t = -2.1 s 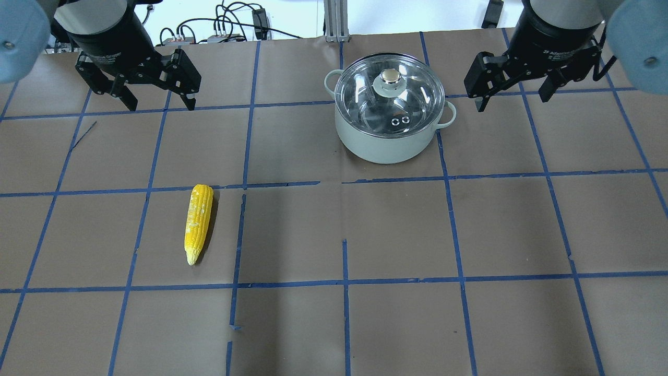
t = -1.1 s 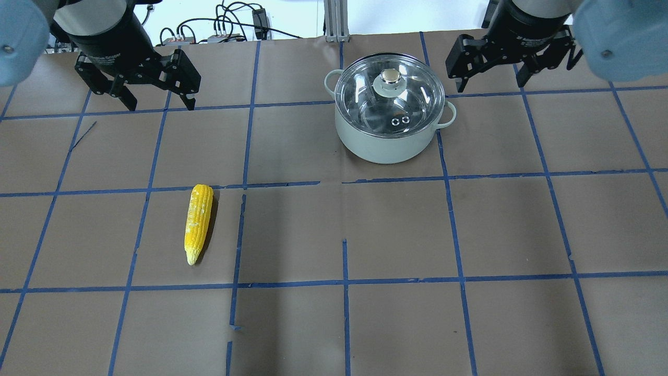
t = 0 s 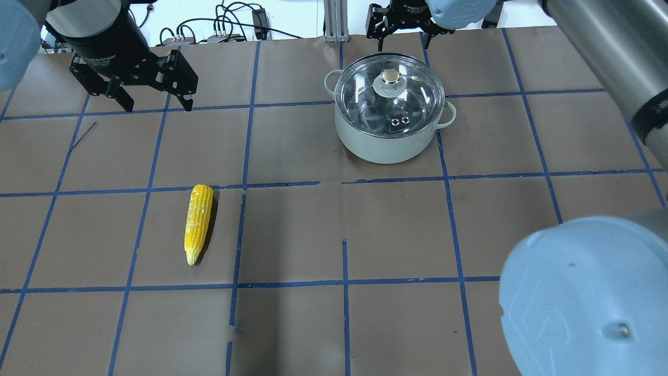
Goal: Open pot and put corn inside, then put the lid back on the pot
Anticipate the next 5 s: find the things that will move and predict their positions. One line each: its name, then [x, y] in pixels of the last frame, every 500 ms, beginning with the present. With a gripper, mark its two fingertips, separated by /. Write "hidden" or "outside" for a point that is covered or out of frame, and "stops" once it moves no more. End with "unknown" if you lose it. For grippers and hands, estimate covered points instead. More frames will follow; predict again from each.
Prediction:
glass pot lid: [389, 94] [389, 94] [389, 94] [389, 94] [389, 94] [390, 94] [391, 89] [408, 69] [447, 75] [469, 102] [482, 109]
robot's left gripper: [130, 104]/[186, 104] [131, 102]/[186, 102] [130, 100]/[185, 100] [130, 100]/[185, 100] [130, 104]/[185, 104] [141, 127]/[192, 127] [153, 147]/[200, 149] [157, 164]/[201, 167] [156, 192]/[195, 194] [171, 200]/[207, 203] [180, 198]/[212, 201]
robot's right gripper: [382, 49]/[423, 48] [373, 56]/[413, 56] [364, 74]/[403, 73] [370, 78]/[408, 77] [372, 79]/[406, 78] [377, 81]/[402, 80] [378, 78]/[400, 77] [393, 49]/[416, 48] [438, 45]/[463, 45] [457, 89]/[485, 88] [470, 91]/[500, 90]

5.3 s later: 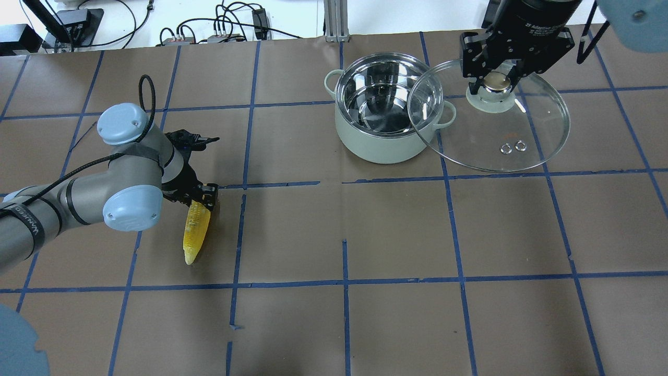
glass pot lid: [490, 114] [490, 114] [491, 115] [492, 115] [492, 114] [492, 114] [492, 114] [493, 115] [492, 115] [491, 114] [465, 101]
yellow corn cob: [196, 225] [211, 204] [253, 150] [310, 100] [334, 91] [358, 83] [363, 84] [366, 86] [372, 91] [396, 107] [397, 107]
robot's left gripper: [186, 201]/[208, 202] [203, 180]/[213, 180] [244, 125]/[255, 125] [307, 71]/[318, 71] [344, 57]/[354, 56] [351, 59]/[362, 59] [354, 60]/[365, 60] [359, 63]/[369, 63] [352, 62]/[380, 62] [345, 57]/[383, 57] [307, 57]/[348, 57]
robot's right gripper: [472, 91]/[502, 90] [472, 92]/[503, 91] [473, 93]/[504, 92] [474, 93]/[504, 92] [474, 93]/[504, 92] [473, 92]/[504, 91] [474, 93]/[505, 91] [475, 93]/[505, 91] [475, 94]/[505, 92] [473, 93]/[503, 91] [450, 77]/[478, 75]

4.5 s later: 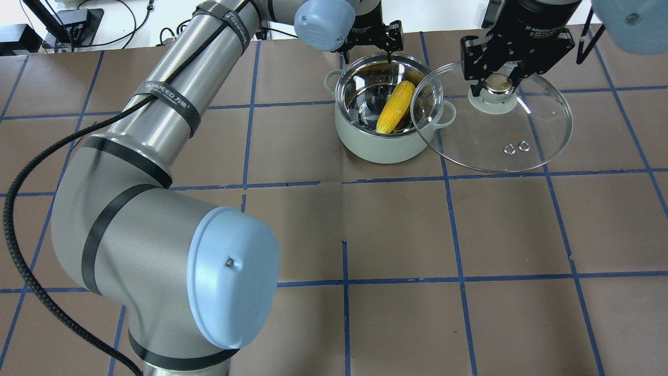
glass pot lid: [492, 115] [466, 102] [440, 89] [416, 81] [394, 75] [393, 78] [391, 81] [390, 84] stops
robot's left gripper: [345, 57]/[384, 57] [310, 57]/[350, 57] [234, 66]/[279, 65] [184, 88]/[232, 90] [157, 102]/[208, 103] [152, 100]/[204, 99] [153, 102]/[204, 101] [154, 103]/[205, 102] [153, 102]/[205, 101] stops
robot's right gripper: [473, 93]/[504, 91] [451, 78]/[479, 76] [426, 70]/[451, 68] [394, 65]/[416, 62] [382, 63]/[403, 60] [380, 64]/[401, 61] [379, 69]/[400, 66] [378, 71]/[399, 68] [379, 72]/[400, 69] [376, 74]/[397, 70] [374, 75]/[395, 71]

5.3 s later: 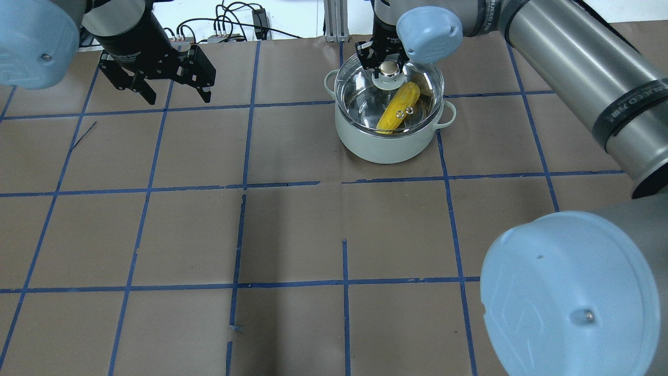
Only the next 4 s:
robot's right gripper: [376, 75]/[397, 71] [377, 78]/[397, 74] [377, 81]/[398, 77] [373, 80]/[403, 74] [378, 63]/[418, 56] [393, 42]/[435, 35] [418, 43]/[465, 38] [454, 81]/[507, 81] [479, 118]/[538, 115]

